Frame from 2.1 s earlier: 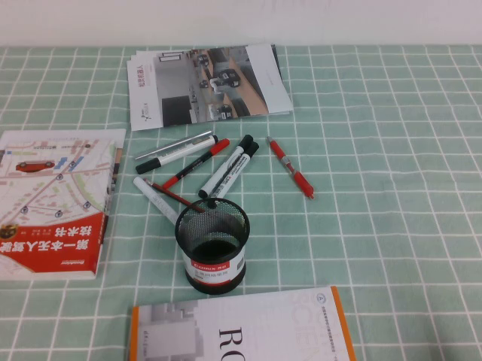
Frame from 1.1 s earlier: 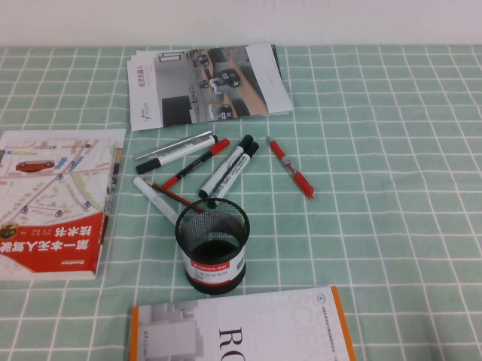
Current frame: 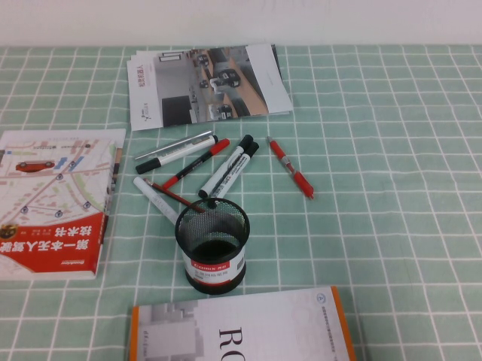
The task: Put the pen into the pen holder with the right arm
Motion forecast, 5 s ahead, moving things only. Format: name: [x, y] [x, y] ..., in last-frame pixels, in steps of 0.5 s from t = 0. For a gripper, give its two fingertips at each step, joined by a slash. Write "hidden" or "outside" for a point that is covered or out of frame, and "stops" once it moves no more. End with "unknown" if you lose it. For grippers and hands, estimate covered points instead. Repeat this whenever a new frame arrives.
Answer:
red retractable pen: [291, 168] [291, 168] [291, 168] [291, 168] [291, 168] [292, 168] [303, 163] [322, 140] [289, 105] [237, 144] [215, 187]
robot's right gripper: outside [457, 202]/[457, 202] [327, 148]/[327, 148] [277, 152]/[293, 145] [285, 170]/[301, 162] [287, 170]/[295, 166] [296, 162]/[301, 159] [315, 144]/[321, 142] [294, 111]/[302, 108] [221, 156]/[227, 151] [211, 190]/[216, 185]

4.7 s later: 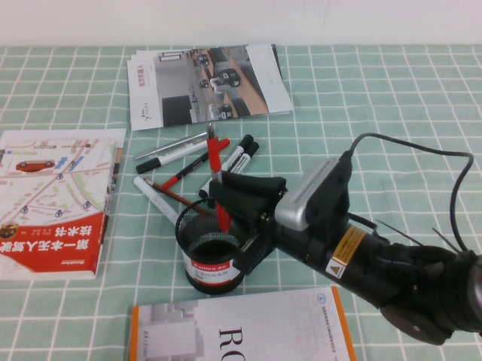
red retractable pen: [218, 178] [213, 192] [208, 207] [206, 215] stops
robot's right gripper: [215, 184]/[220, 180] [210, 196]/[215, 191] [213, 209]/[220, 203] [212, 210]/[227, 196] [319, 190]/[320, 190] [456, 238]/[457, 238] outside outside outside outside outside

